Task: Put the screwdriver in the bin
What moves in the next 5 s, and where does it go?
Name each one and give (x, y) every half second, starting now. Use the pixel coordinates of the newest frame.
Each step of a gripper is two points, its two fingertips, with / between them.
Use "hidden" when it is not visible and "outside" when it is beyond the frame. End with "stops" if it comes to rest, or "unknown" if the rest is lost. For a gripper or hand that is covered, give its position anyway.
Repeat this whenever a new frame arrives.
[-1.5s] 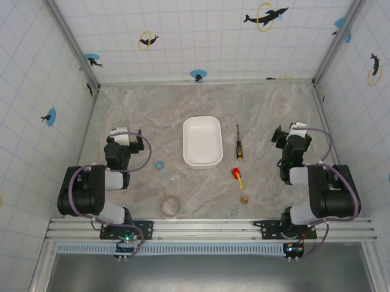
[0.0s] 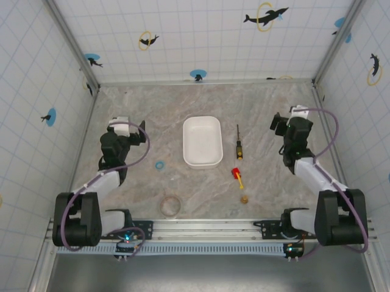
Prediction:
black and yellow screwdriver: (239, 145) (239, 145) (239, 145) (239, 145) (239, 145) (239, 142) (217, 110) (209, 116) (206, 131) (203, 141) (203, 144)
robot's left gripper: (122, 120)/(144, 122) (138, 125)/(156, 126) (140, 128)/(158, 128) (140, 130)/(159, 129) (141, 131)/(159, 131) stops
robot's right gripper: (278, 114)/(301, 118) (240, 136)/(261, 136) (230, 147)/(247, 146) (232, 148)/(243, 147) (236, 149)/(241, 149) (237, 147)/(241, 147) (217, 112)/(222, 111) (204, 119)/(209, 118) (201, 141)/(206, 140) (203, 146)/(208, 146) (202, 151)/(207, 150)

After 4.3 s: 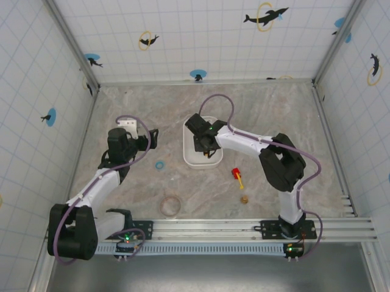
robot's left gripper: (138, 131)/(157, 131) (138, 132)/(157, 132) (139, 133)/(157, 132) (139, 133)/(157, 133) (135, 127)/(155, 128) (129, 126)/(150, 128) (127, 127)/(149, 130) (126, 128)/(148, 131) (121, 131)/(143, 132) stops
robot's right gripper: (202, 145)/(208, 144) (202, 148)/(207, 147) (201, 151)/(206, 150) (198, 151)/(208, 150) (196, 138)/(209, 135) (229, 126)/(243, 120) (277, 127)/(293, 128) (284, 127)/(299, 131) (286, 127)/(301, 131) (281, 126)/(296, 129) (282, 126)/(298, 130)

